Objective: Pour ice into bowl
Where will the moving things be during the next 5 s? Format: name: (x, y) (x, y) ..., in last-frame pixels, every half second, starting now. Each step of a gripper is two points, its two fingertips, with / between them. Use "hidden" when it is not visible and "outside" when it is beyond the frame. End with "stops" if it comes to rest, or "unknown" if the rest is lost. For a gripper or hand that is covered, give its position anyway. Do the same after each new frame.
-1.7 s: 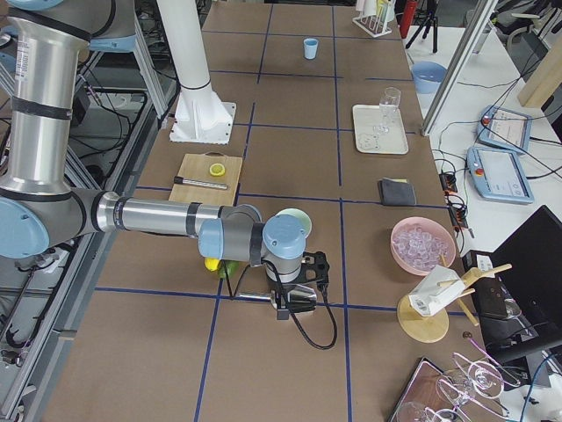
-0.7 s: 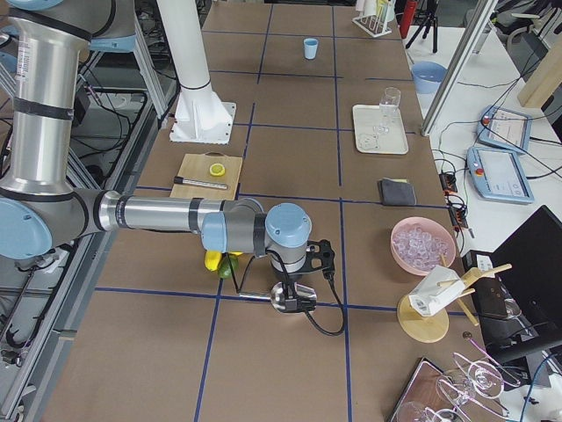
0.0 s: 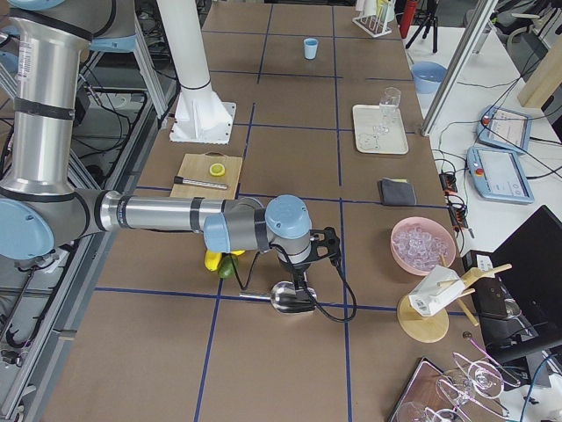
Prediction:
pale green bowl: hidden hidden (292, 227) (292, 227) (292, 224) (292, 218) (292, 211) (304, 174) (309, 140) (308, 125) (306, 117)
robot's right gripper: (297, 261)/(303, 291) (304, 239)/(311, 266) (296, 226)/(302, 251) (291, 222)/(294, 245) (290, 231)/(292, 249) (292, 238)/(293, 245) (293, 227)/(293, 228) (302, 188)/(302, 189) (309, 151)/(309, 152) (303, 122)/(303, 123) (302, 119)/(302, 120)

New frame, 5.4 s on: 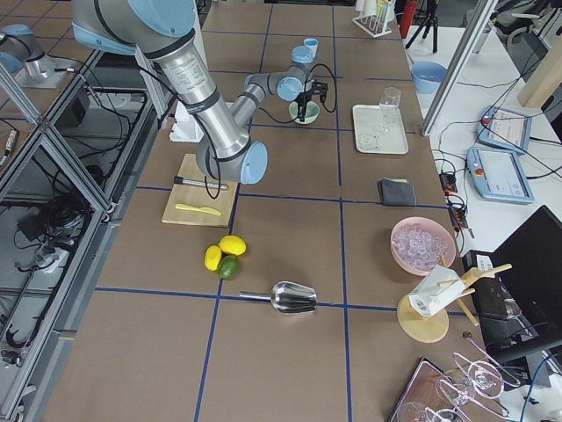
robot's left gripper: outside outside outside outside outside outside outside (328, 3)/(322, 11) (320, 16)/(316, 24) (309, 27)/(307, 35) (306, 32)/(304, 40)
robot's right gripper: (302, 121)/(302, 122) (301, 121)/(301, 122) (305, 117)/(304, 124) (329, 123)/(330, 139) (342, 153)/(348, 172) (337, 214)/(347, 238) (314, 261)/(322, 289) (310, 265)/(317, 294) (307, 267)/(313, 296) stops

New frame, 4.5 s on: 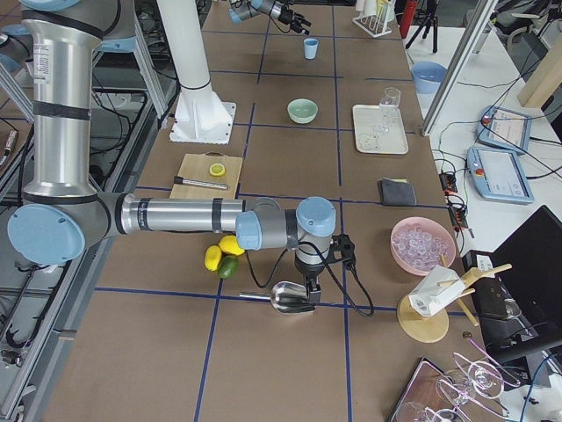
robot's left gripper: (309, 27)/(307, 35) (305, 32)/(304, 41) (305, 41)/(303, 50) (305, 44)/(303, 54) (306, 47)/(304, 57) (309, 45)/(308, 55) (310, 47)/(310, 57) (314, 48)/(313, 58) (315, 51)/(315, 60) (317, 51)/(317, 58) (320, 51)/(318, 59)

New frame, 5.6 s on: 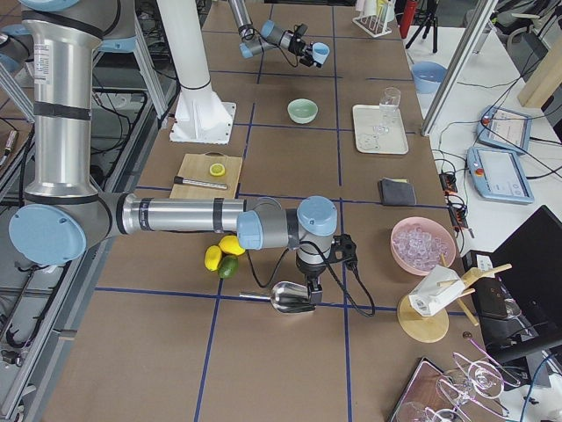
light blue cup: (320, 53) (317, 64) (315, 76) (314, 81) (313, 83) (310, 85) (307, 87) (306, 85) (311, 79) (314, 66) (317, 51)
robot's left gripper: (325, 63)/(321, 71) (328, 70)/(323, 81) (325, 77)/(318, 89) (323, 81)/(317, 92) (324, 80)/(319, 90) (323, 80)/(320, 87) (315, 84)/(312, 90) (314, 83)/(311, 89) (319, 74)/(316, 82) (334, 67)/(328, 78) (336, 53)/(328, 65)
robot's right gripper: (306, 269)/(311, 298) (305, 270)/(310, 299) (305, 270)/(309, 300) (306, 272)/(308, 301) (304, 274)/(305, 304) (303, 275)/(303, 305) (303, 275)/(302, 305) (302, 276)/(302, 306) (302, 276)/(301, 306) (302, 276)/(301, 307) (298, 279)/(297, 310)

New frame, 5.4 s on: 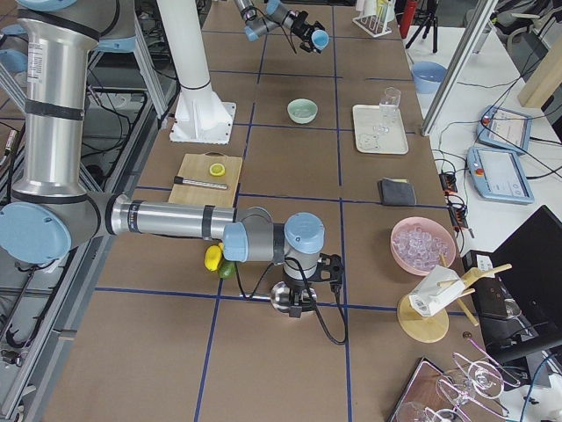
light blue cup: (319, 40) (317, 37) (316, 35) (314, 33) (310, 39) (307, 44) (306, 46) stops
robot's left gripper: (326, 44)/(319, 54) (317, 36)/(313, 43) (318, 31)/(318, 36) (317, 39)/(317, 44) (310, 49)/(310, 55) (308, 51)/(307, 57) (308, 52)/(307, 57) (307, 50)/(306, 57) (308, 45)/(307, 53) (308, 40)/(308, 47) (311, 32)/(308, 40)

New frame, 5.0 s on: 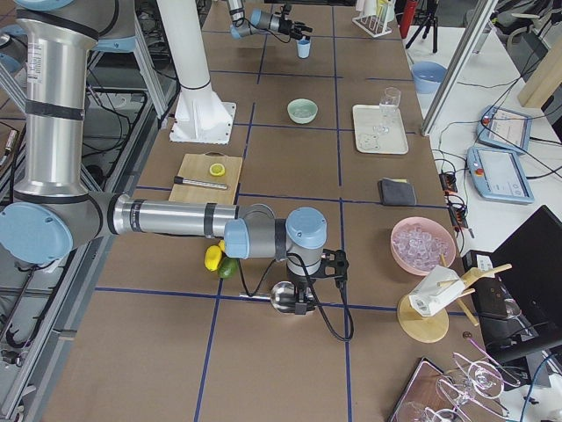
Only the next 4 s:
robot's left gripper: (310, 33)/(308, 40) (320, 27)/(316, 36) (334, 12)/(327, 24) outside outside outside stops
robot's right gripper: (301, 278)/(300, 309) (302, 278)/(301, 308) (303, 278)/(303, 308) (303, 278)/(304, 308) (306, 274)/(306, 304) (318, 246)/(322, 275) (323, 185)/(330, 210) (316, 135)/(320, 157) (301, 111)/(302, 127)

